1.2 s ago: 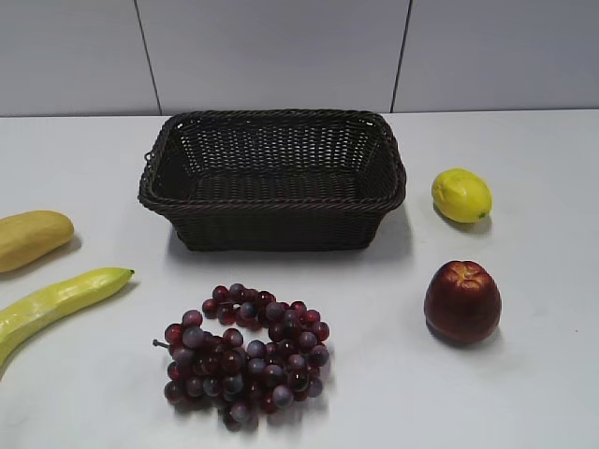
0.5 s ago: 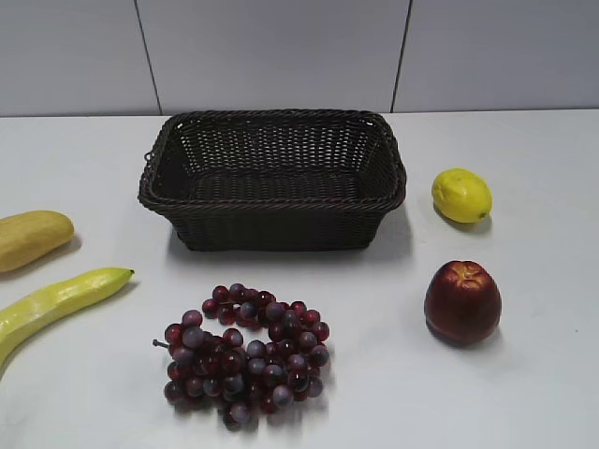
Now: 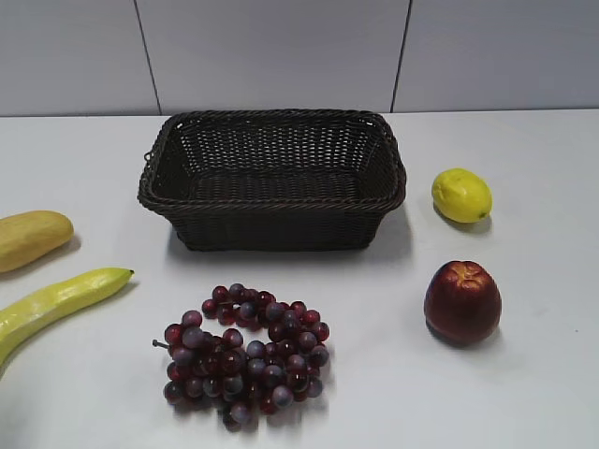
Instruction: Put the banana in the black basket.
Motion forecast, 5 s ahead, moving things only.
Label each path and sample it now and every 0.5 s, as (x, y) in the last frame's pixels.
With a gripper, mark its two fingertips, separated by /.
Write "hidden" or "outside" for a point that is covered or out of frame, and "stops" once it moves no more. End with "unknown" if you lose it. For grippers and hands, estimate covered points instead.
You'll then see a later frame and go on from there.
yellow banana: (51, 309) (51, 309) (51, 309) (49, 296) (43, 233) (48, 137) (136, 70) (229, 94) (271, 126) (284, 157) (293, 181)
robot's left gripper: outside outside outside/(29, 328) (30, 295)/(54, 339) (18, 315)/(32, 343) (5, 153)/(15, 182) (127, 33)/(132, 64) (234, 84)/(234, 113) (274, 113)/(275, 141) (258, 78)/(266, 121) (70, 18)/(117, 39)

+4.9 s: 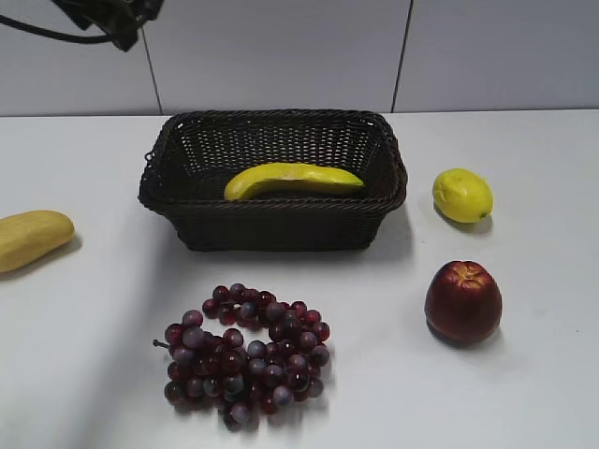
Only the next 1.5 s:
robot's left gripper: (105, 25)/(146, 53) outside/(17, 40) outside outside

